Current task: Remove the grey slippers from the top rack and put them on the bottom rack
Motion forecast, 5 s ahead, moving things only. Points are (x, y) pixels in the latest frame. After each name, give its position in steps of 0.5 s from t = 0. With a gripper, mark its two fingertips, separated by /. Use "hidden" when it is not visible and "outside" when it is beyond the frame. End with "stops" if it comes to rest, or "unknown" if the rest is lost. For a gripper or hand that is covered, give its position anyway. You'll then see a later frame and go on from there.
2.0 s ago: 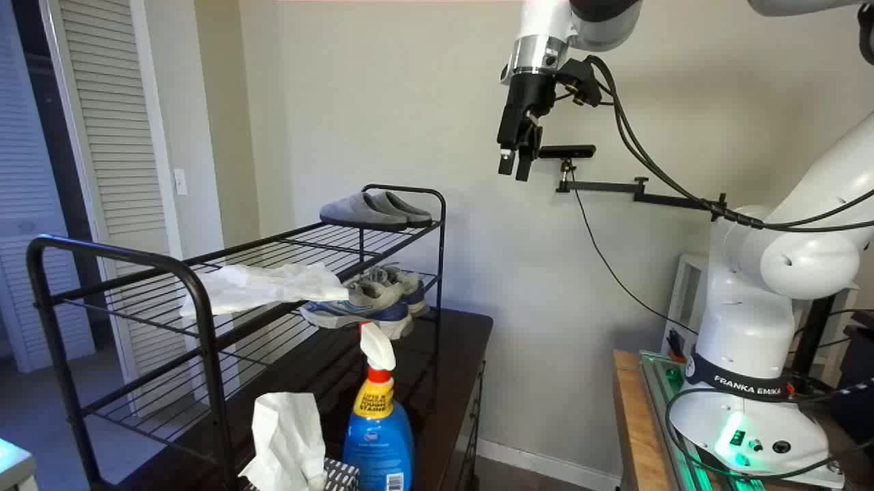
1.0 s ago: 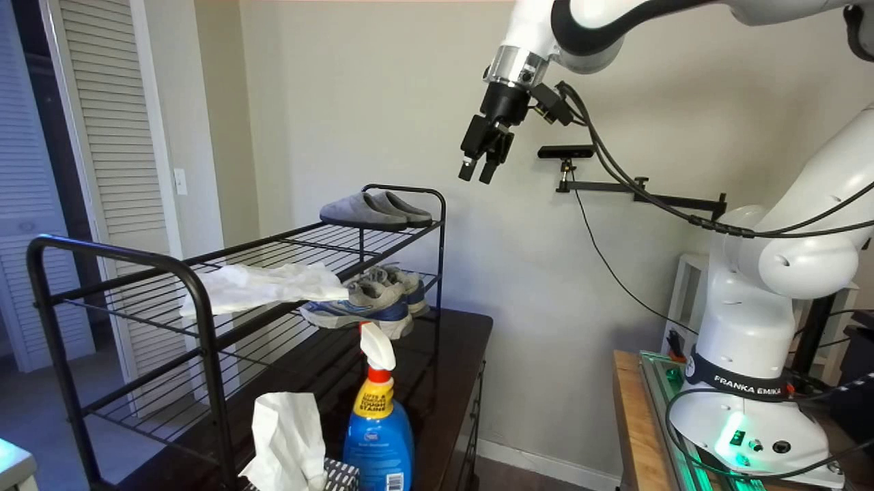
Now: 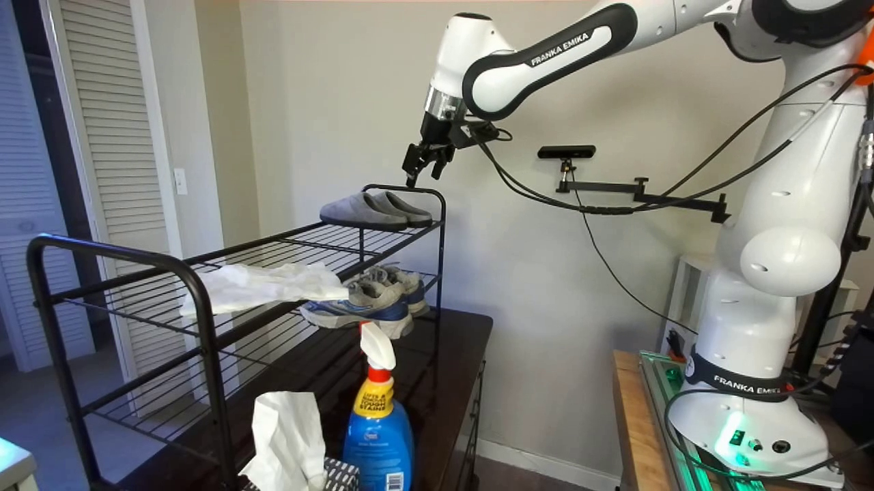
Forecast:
grey slipper: (362, 213) (362, 213) (362, 213) (362, 213) (362, 213) (362, 213) (362, 213) (362, 214) (366, 209) (374, 200) (386, 194)
grey slipper: (395, 209) (395, 209) (395, 209) (395, 209) (395, 209) (395, 209) (395, 208) (395, 208) (399, 202) (407, 192) (418, 184)
gripper: (434, 177)/(410, 186) (430, 187)/(410, 195) (426, 203)/(409, 209) (424, 205)/(407, 211) (405, 202)/(386, 206) (395, 198)/(376, 202) (386, 207)/(370, 212) (382, 210)/(367, 215) (377, 214)/(370, 215) (373, 207)/(371, 207) (395, 191)/(393, 191)

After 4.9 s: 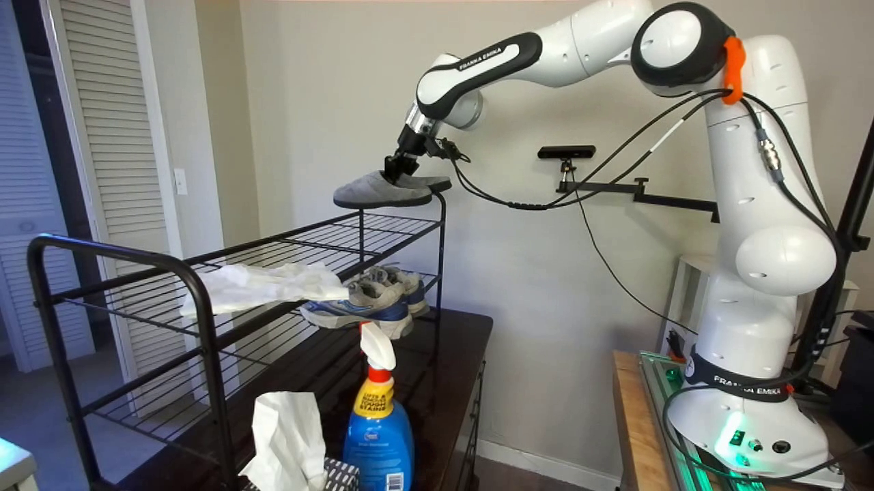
grey slipper: (381, 192) (415, 205) (449, 219) (476, 233) (470, 249) (464, 260) (462, 264) (458, 267) (450, 266) stops
grey slipper: (414, 183) (447, 193) (480, 203) (506, 215) (502, 233) (496, 247) (494, 252) (489, 257) (483, 259) (483, 264) (478, 265)
gripper: (389, 191)/(388, 191) (433, 191)/(431, 191) (470, 211)/(468, 212) (484, 231)/(482, 231) (480, 247)/(478, 248) (472, 257)/(469, 258) (470, 263)/(468, 263) (468, 265)/(465, 265) (460, 266)/(457, 266) (460, 270)/(457, 270) (457, 275)/(455, 275)

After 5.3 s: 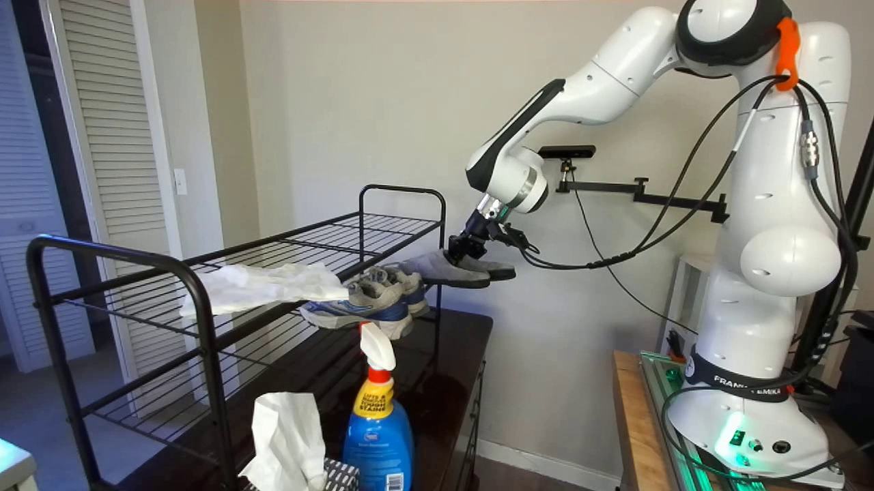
grey slipper: (441, 270) (430, 265) (429, 261) (429, 258) (425, 264) (421, 271) (419, 273) (416, 269) (411, 270) stops
grey slipper: (475, 266) (464, 263) (462, 261) (460, 258) (454, 265) (448, 272) (447, 274) (442, 271) (436, 272) stops
gripper: (452, 272)/(449, 271) (440, 263)/(437, 263) (441, 268)/(439, 267) (440, 256)/(437, 256) (437, 270)/(435, 269) (429, 271)/(426, 270) (426, 274)/(423, 274) (421, 268)/(418, 267) (413, 268)/(411, 267) (411, 271)/(407, 271) (416, 268)/(401, 266)

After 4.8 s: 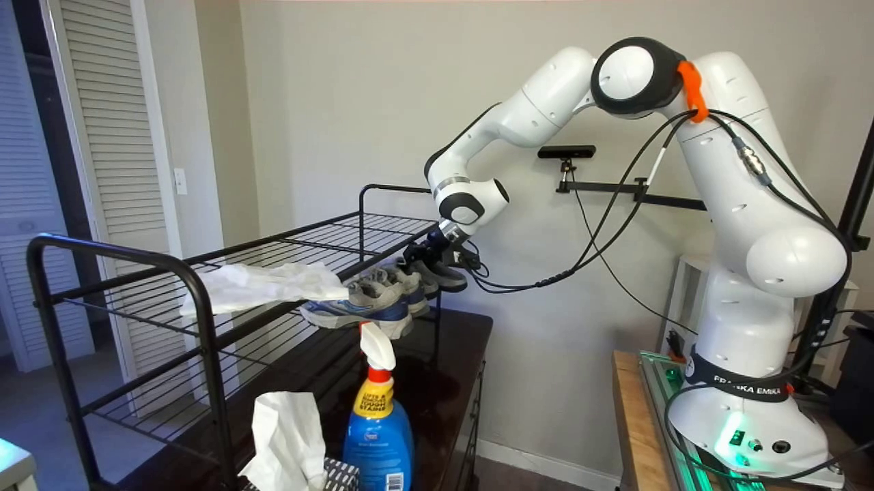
grey slipper: (433, 274) (435, 274) (441, 280) (454, 283) (449, 286) (442, 282) (435, 278) (429, 274) stops
gripper: (413, 269)/(402, 268) (429, 272)/(408, 272) (449, 276)/(432, 280) (451, 270)/(437, 271) (442, 275)/(437, 275) (432, 268)/(431, 268) (424, 252)/(423, 252) (418, 264)/(417, 264) (417, 263)/(416, 263) (408, 263)/(407, 263) (409, 261)/(405, 265)

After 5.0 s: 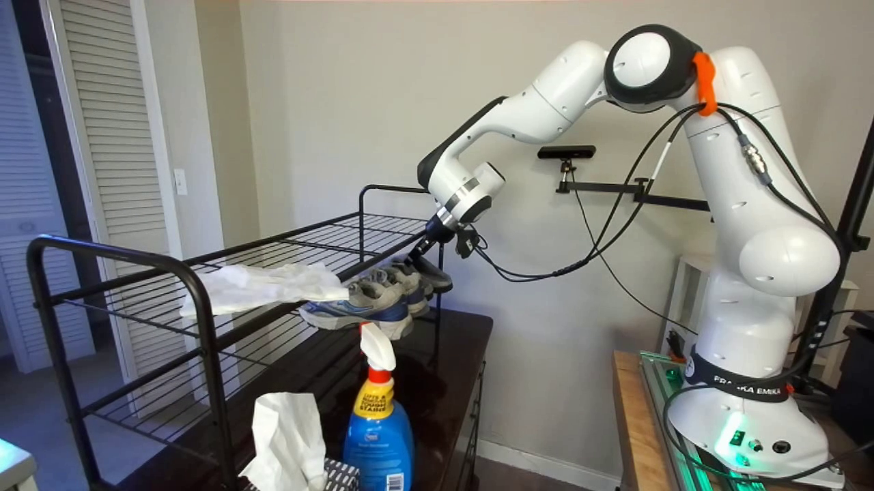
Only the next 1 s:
gripper: (409, 261)/(405, 265) (426, 260)/(417, 269) (454, 254)/(444, 265)

